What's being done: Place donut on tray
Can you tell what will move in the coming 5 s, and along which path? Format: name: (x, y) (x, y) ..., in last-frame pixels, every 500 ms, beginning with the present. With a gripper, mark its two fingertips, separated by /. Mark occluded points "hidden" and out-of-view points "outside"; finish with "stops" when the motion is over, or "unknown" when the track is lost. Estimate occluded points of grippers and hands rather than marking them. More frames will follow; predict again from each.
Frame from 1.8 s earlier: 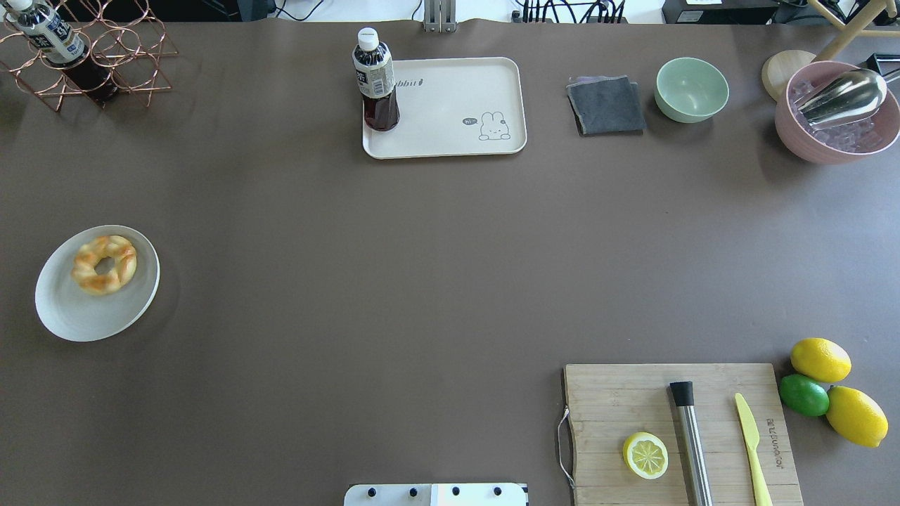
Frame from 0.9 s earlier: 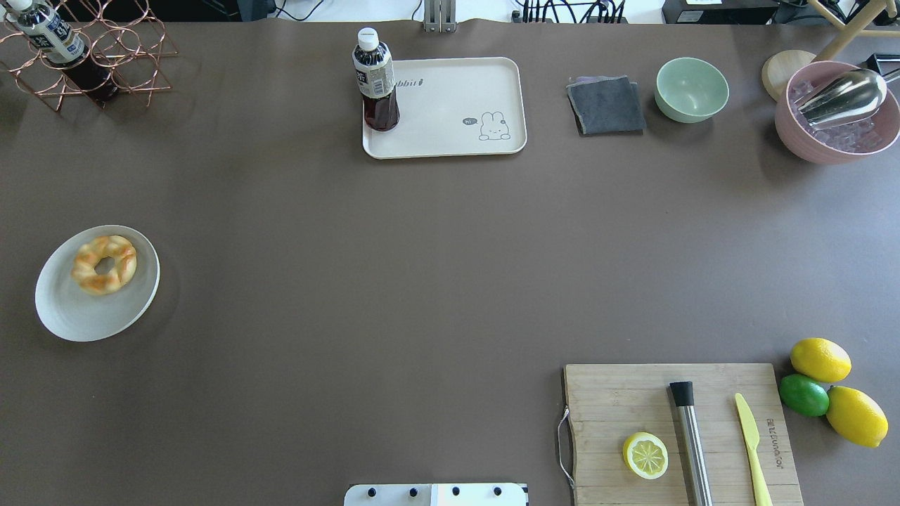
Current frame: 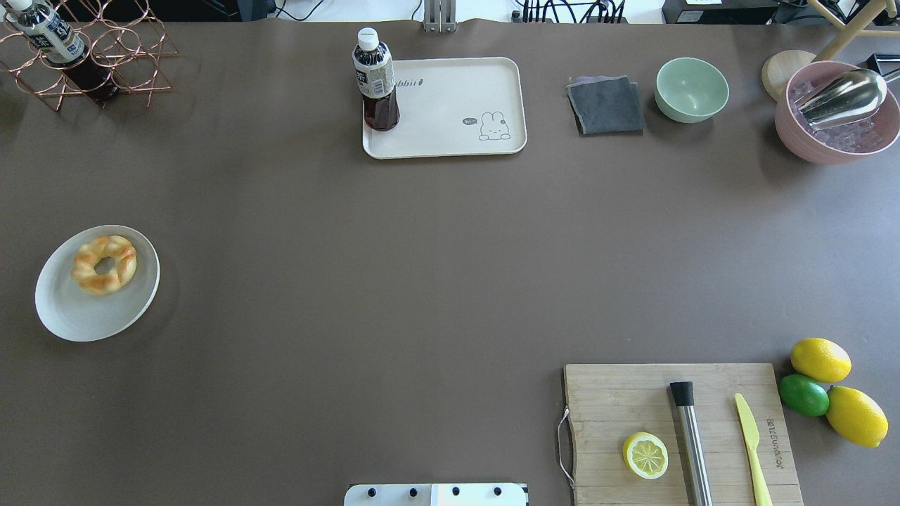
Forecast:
robot's left gripper: outside outside outside outside outside outside outside/(1, 193) (15, 223)/(58, 223) (32, 238)/(75, 240) (38, 246)/(69, 248) (44, 259)/(66, 261)

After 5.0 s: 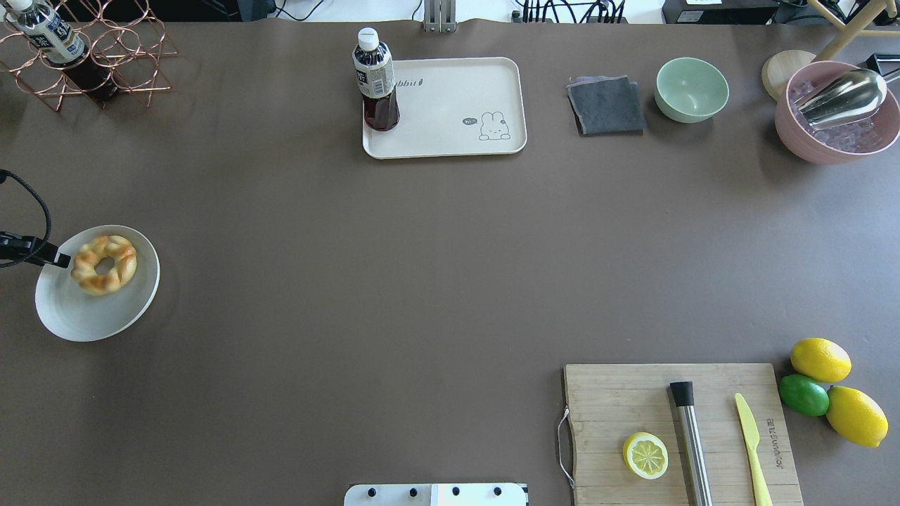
white round plate: (97, 282) (102, 279) (109, 279) (132, 270) (162, 227) (205, 187) (285, 179) (348, 178) (385, 188) (419, 193) (452, 197)
golden twisted donut: (104, 264) (108, 263) (113, 261) (138, 253) (167, 210) (206, 171) (281, 163) (341, 162) (375, 172) (407, 177) (437, 182)
robot's left gripper: (45, 259)/(66, 262) (51, 268)/(59, 269) (58, 269)/(59, 270) (82, 258)/(83, 258) (105, 219)/(106, 219) (138, 184)/(139, 183) (218, 179)/(220, 179) (281, 185)/(282, 184) (319, 197)/(321, 196) (347, 203)/(348, 202) (385, 213)/(387, 213)
robot's right gripper: outside outside outside outside (889, 145)/outside (823, 153)/(872, 158) (745, 155)/(792, 165) (676, 153)/(722, 168) (599, 160)/(646, 181) (547, 161)/(596, 181) (531, 165)/(581, 184)

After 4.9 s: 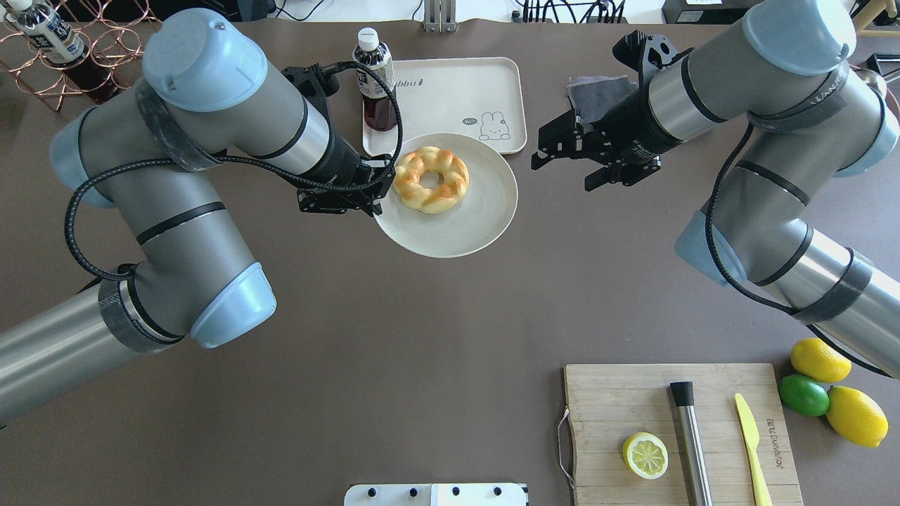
white round plate: (444, 195) (475, 203) (481, 203) (483, 198) (486, 194) (488, 188) (487, 187) (486, 188) (485, 190) (484, 192) (483, 173)
golden twisted donut: (430, 180) (460, 188) (466, 187) (468, 183) (470, 178) (471, 174) (470, 172) (472, 173) (475, 175) (477, 177) (477, 158)
robot's left gripper: (376, 209)/(377, 208) (404, 219)/(406, 218) (411, 217)/(413, 217) (411, 216)/(413, 215) (416, 211)/(418, 211) (420, 208)/(421, 207) (420, 206)/(422, 205) (404, 213)/(437, 197) (391, 213)/(447, 187) (365, 189)/(422, 159) (283, 161)/(341, 129)
robot's right gripper: (533, 165)/(583, 184) (530, 170)/(573, 186) (530, 179)/(563, 191) (533, 188)/(563, 198) (536, 193)/(564, 203) (541, 196)/(560, 203) (550, 200)/(551, 200) (549, 200)/(551, 200) (552, 201)/(553, 201) (549, 204)/(551, 205) (543, 193)/(545, 194)

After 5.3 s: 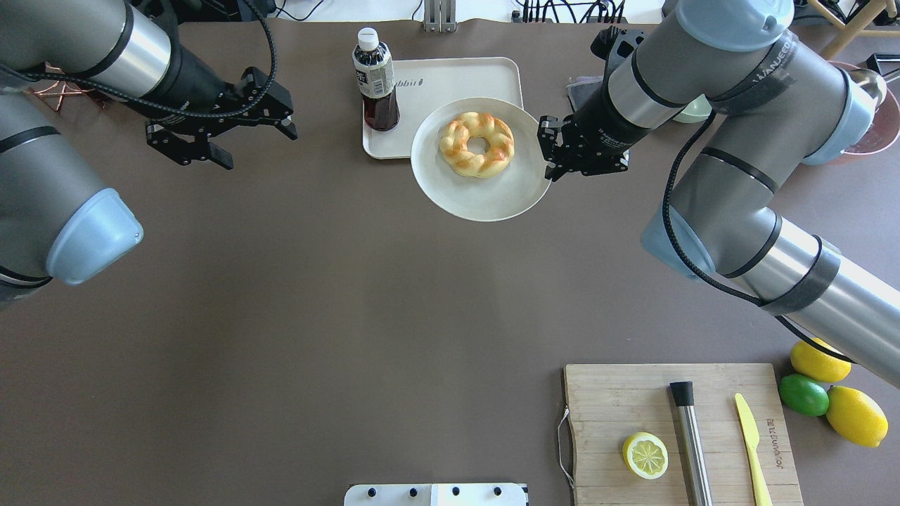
white round plate: (482, 159) (494, 137) (488, 114) (469, 90) (465, 92) (462, 99) stops
golden twisted donut: (477, 145) (490, 125) (487, 104) (470, 80) (466, 83) (462, 90) stops
robot's left gripper: (235, 160)/(293, 134) (141, 158)/(200, 141) (22, 137)/(85, 132) outside outside outside outside outside outside outside outside
robot's right gripper: (547, 176)/(549, 177) (554, 153)/(556, 153) (541, 133)/(543, 133) (518, 110)/(519, 110) (514, 113)/(515, 114) (500, 109)/(510, 115) (511, 91)/(551, 110) (584, 99)/(635, 116) (730, 120)/(795, 120) outside outside

